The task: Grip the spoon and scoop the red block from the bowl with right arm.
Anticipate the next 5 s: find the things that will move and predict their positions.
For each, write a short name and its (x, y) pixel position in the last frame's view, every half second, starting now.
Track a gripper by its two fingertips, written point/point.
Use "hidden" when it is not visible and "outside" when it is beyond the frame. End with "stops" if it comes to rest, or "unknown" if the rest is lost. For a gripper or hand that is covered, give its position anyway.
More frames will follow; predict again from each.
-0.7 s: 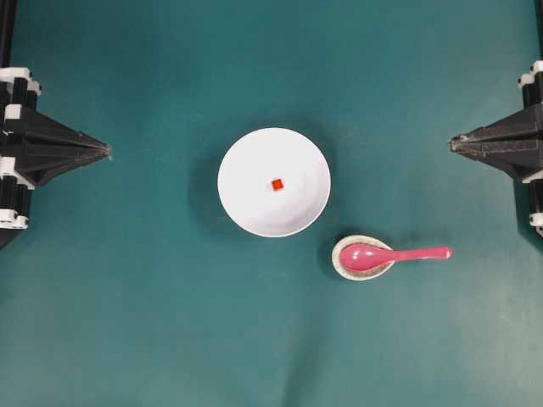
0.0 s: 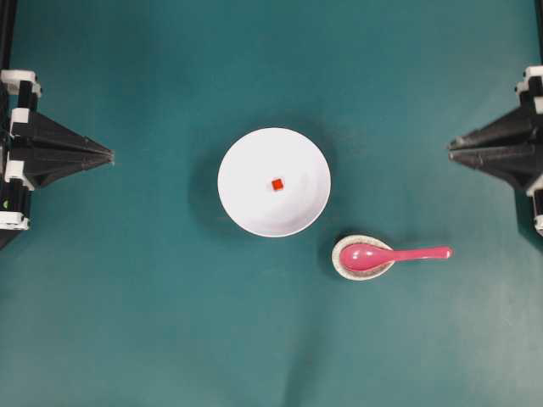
pink spoon: (394, 256) (394, 256) (394, 256) (394, 256) (394, 256) (393, 256) (373, 231) (349, 190) (326, 169) (321, 176) (307, 181)
red block: (277, 184) (277, 184) (277, 184) (277, 184) (277, 184) (277, 184) (277, 184) (277, 184) (277, 184) (277, 184) (265, 189)
robot's left gripper: (102, 141)/(101, 149) (82, 124)/(81, 132) (73, 110)/(72, 119) (75, 112)/(75, 121) (76, 114)/(76, 122) (77, 114)/(77, 123) (76, 114)/(76, 122) (76, 118)/(76, 127) (79, 128)/(78, 136) stops
robot's right gripper: (459, 176)/(453, 136) (448, 248)/(433, 197) (439, 271)/(428, 226) (425, 276)/(418, 233) (419, 282)/(413, 239) (418, 274)/(414, 246) (402, 278)/(397, 248) (380, 208)/(379, 176) (344, 176)/(352, 151) (329, 186)/(338, 162) (314, 181)/(322, 158)

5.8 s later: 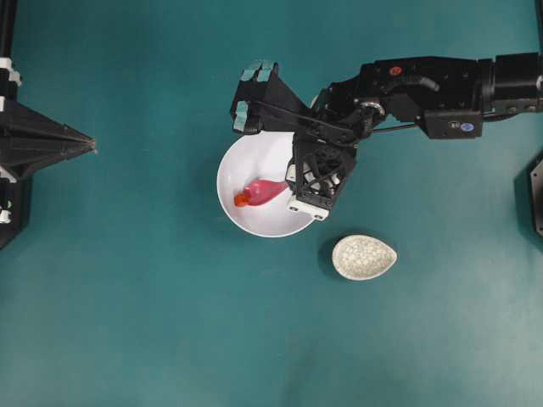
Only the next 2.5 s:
pink spoon: (277, 188) (265, 181) (278, 179) (298, 169) (305, 159) (302, 153)
red block: (241, 200) (227, 188) (243, 180) (268, 166) (273, 157) (269, 151)
robot's right gripper: (288, 202)/(294, 177) (269, 195)/(277, 170) (288, 193)/(295, 168) (323, 188)/(329, 161) (338, 178)/(341, 148) (336, 174)/(339, 144)

